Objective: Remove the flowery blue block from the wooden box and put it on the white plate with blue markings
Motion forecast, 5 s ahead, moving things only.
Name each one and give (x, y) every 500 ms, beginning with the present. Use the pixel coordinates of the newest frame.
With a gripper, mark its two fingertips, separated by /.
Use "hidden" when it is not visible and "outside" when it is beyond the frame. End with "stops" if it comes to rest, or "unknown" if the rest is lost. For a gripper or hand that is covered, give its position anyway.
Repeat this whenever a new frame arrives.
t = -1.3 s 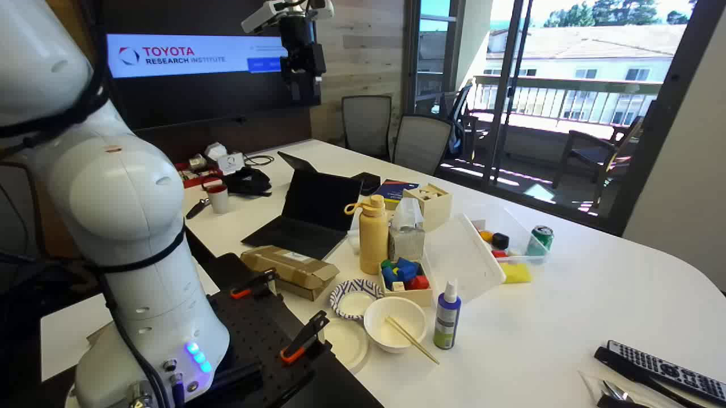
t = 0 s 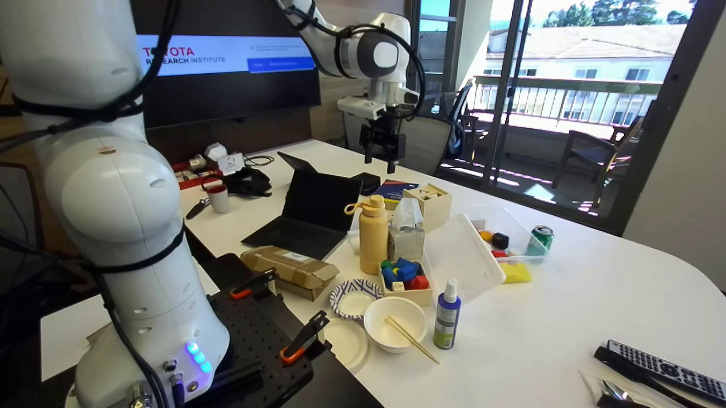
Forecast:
flowery blue block: (406, 270) (406, 270) (406, 270) (406, 270) (406, 271) (405, 272) (402, 268) (398, 262) (394, 256) (370, 265) (350, 281)
gripper: (390, 172)/(369, 163) (420, 216)/(400, 200) (418, 247)/(400, 229) (418, 263)/(401, 245) (417, 272)/(400, 253) (413, 278)/(400, 262) (407, 274)/(403, 270) (407, 273)/(403, 269) (394, 256)/(391, 252) (359, 259)/(357, 254) (352, 275)/(351, 271)

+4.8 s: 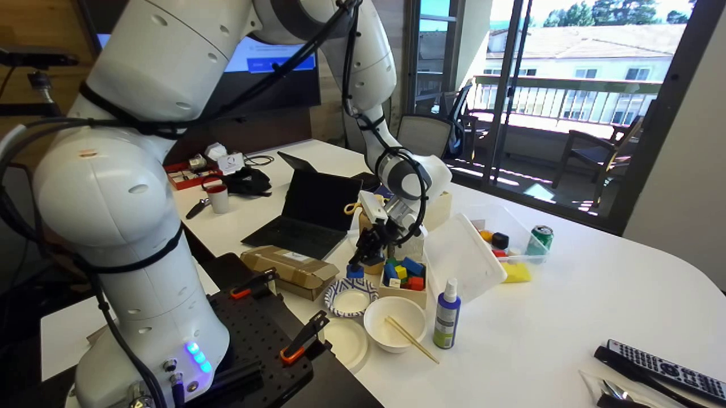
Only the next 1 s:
flowery blue block: (355, 271) (341, 297) (340, 299)
gripper: (354, 269)/(353, 265) (353, 280)/(350, 271) (368, 270)/(361, 251)

